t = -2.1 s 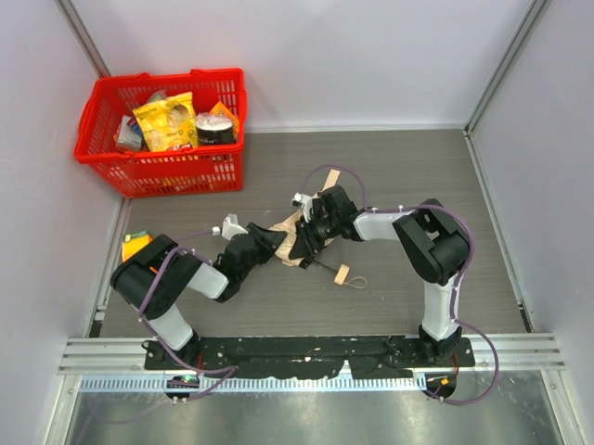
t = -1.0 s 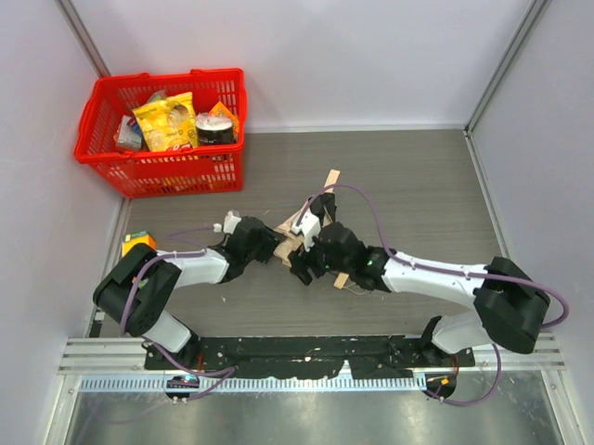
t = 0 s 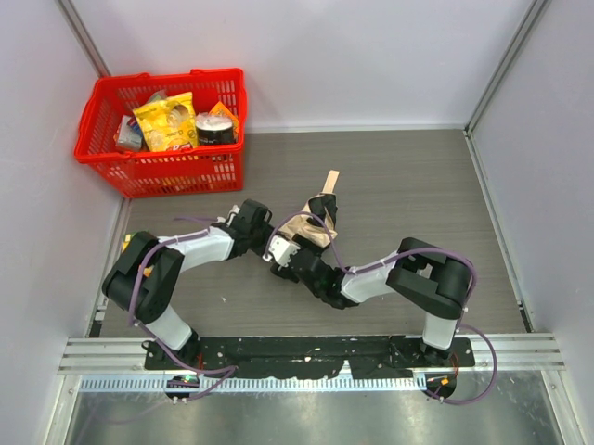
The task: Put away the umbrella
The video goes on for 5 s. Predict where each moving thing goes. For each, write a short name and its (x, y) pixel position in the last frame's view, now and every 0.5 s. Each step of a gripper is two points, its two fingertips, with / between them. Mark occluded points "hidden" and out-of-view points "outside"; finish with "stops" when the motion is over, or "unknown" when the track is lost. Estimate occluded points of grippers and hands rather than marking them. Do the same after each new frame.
beige and black folding umbrella: (308, 235) (308, 235) (307, 235) (305, 234) (305, 234) (305, 235) (302, 239) (299, 244) (299, 244) (299, 243) (297, 237)
robot's left gripper: (278, 251)/(285, 241) (277, 250)/(283, 241) (253, 255)/(268, 231) (256, 255)/(270, 234) (267, 242)/(282, 224) (276, 228)/(278, 225) (273, 234)/(275, 231) (272, 241)/(275, 236) (272, 244)/(275, 239) (264, 248)/(268, 243) (240, 254)/(256, 230)
robot's right gripper: (289, 259)/(303, 240) (290, 256)/(296, 248) (285, 251)/(291, 243) (286, 247)/(290, 243) (286, 245)/(289, 244) (287, 245)/(290, 244) (278, 252)/(292, 244) (277, 258)/(292, 241) (277, 267)/(291, 247) (280, 255)/(284, 249) (275, 251)/(280, 244)

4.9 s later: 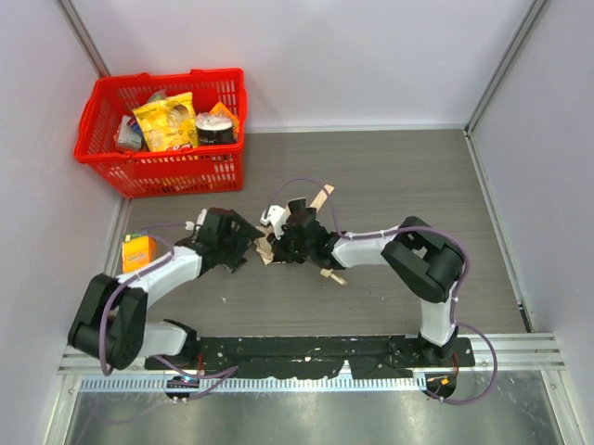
robot's left gripper: (245, 258)/(262, 234) (246, 249)/(260, 230) (263, 247)/(274, 224) (263, 242)/(270, 231) (265, 240)/(271, 231) (266, 245)/(266, 245) (266, 246)/(266, 246) (261, 249)/(264, 244) (253, 253)/(266, 231) (265, 242)/(277, 222) (254, 228)/(269, 206)
robot's right gripper: (276, 251)/(281, 244) (275, 250)/(278, 246) (275, 250)/(278, 248) (276, 249)/(279, 247) (275, 247)/(286, 241) (274, 243)/(290, 228) (270, 260)/(289, 242) (277, 254)/(284, 247) (282, 244)/(287, 240) stops

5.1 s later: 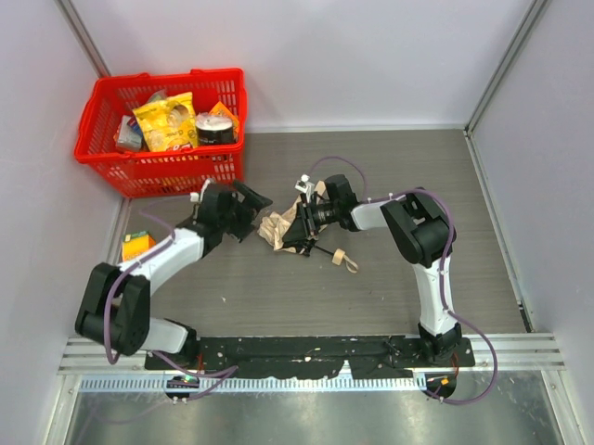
robot's left gripper: (255, 225)/(270, 201) (268, 243)/(285, 217) (267, 245)/(285, 221) (275, 229)/(279, 223) (274, 234)/(279, 227) (269, 243)/(274, 236) (269, 245)/(274, 238) (268, 244)/(273, 237) (256, 252)/(273, 226) (245, 234)/(259, 212) (267, 249)/(279, 228)
robot's right gripper: (285, 243)/(287, 241) (285, 243)/(287, 241) (285, 243)/(287, 241) (286, 240)/(289, 238) (283, 242)/(297, 236) (271, 247)/(289, 227) (273, 263)/(287, 240) (283, 247)/(286, 242) stops

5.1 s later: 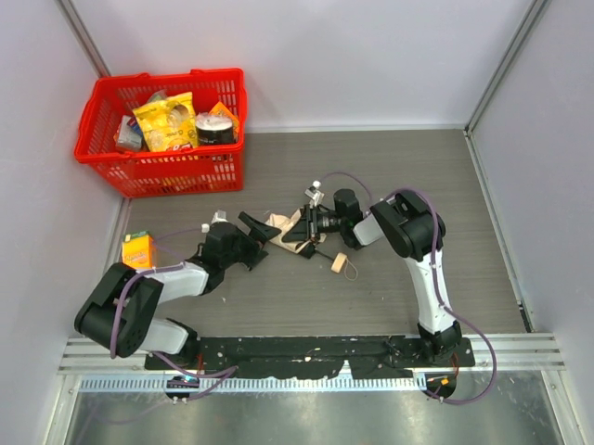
beige and black folding umbrella: (302, 238) (303, 238) (302, 239) (299, 244) (296, 248) stops
robot's left gripper: (266, 251)/(279, 230) (277, 240)/(287, 218) (280, 235)/(287, 218) (280, 232)/(289, 216) (282, 230)/(285, 225) (274, 236)/(279, 230) (274, 237)/(279, 231) (274, 238)/(279, 231) (274, 238)/(278, 231) (272, 241)/(277, 234) (267, 243)/(281, 221)
robot's right gripper: (283, 243)/(285, 244) (285, 239)/(285, 242) (284, 240)/(285, 243) (280, 241)/(282, 244) (281, 245)/(283, 248) (286, 251)/(305, 242) (277, 253)/(293, 232) (276, 244)/(293, 222) (275, 262)/(289, 239) (285, 250)/(291, 242) (284, 253)/(291, 245)

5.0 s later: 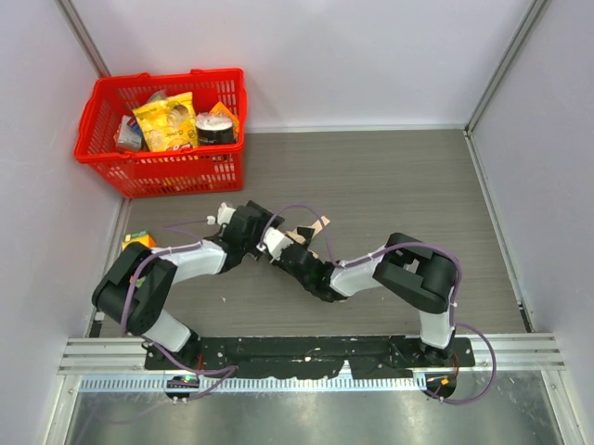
beige and black folding umbrella: (294, 248) (296, 245) (295, 240) (296, 239) (295, 241) (294, 241) (293, 242) (288, 246) (285, 250) (283, 252) (283, 254)
robot's left gripper: (266, 243)/(280, 220) (259, 240)/(267, 219) (272, 247)/(279, 227) (273, 238)/(284, 220) (273, 240)/(286, 226) (278, 237)/(288, 225) (286, 228)/(288, 223) (278, 235)/(283, 229) (276, 240)/(281, 234) stops
robot's right gripper: (284, 254)/(291, 246) (285, 253)/(291, 246) (281, 246)/(285, 243) (281, 246)/(285, 244) (281, 247)/(285, 248) (281, 244)/(284, 247) (280, 242)/(283, 246) (285, 249)/(297, 250) (280, 254)/(297, 240) (268, 259)/(283, 240) (278, 254)/(292, 242)

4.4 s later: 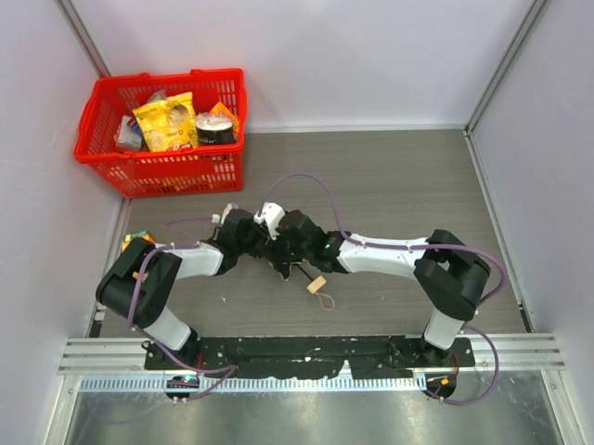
beige and black folding umbrella: (283, 252) (283, 254) (282, 256) (285, 246) (285, 221) (277, 193) (275, 180) (272, 169) (271, 164) (267, 156) (263, 156)
robot's left gripper: (275, 243)/(281, 236) (275, 244)/(281, 237) (273, 247)/(278, 239) (273, 246)/(278, 238) (275, 210)/(277, 200) (265, 187)/(266, 176) (262, 174)/(261, 163) (260, 165)/(257, 153) (258, 161)/(255, 149) (257, 148)/(253, 137) (249, 147)/(249, 136)
robot's right gripper: (268, 257)/(283, 238) (277, 254)/(290, 242) (281, 251)/(299, 239) (280, 257)/(298, 247) (290, 260)/(307, 246) (336, 224)/(358, 221) (285, 256)/(303, 235) (264, 231)/(286, 209) (257, 214)/(257, 214) (242, 253)/(242, 253) (258, 259)/(266, 250)

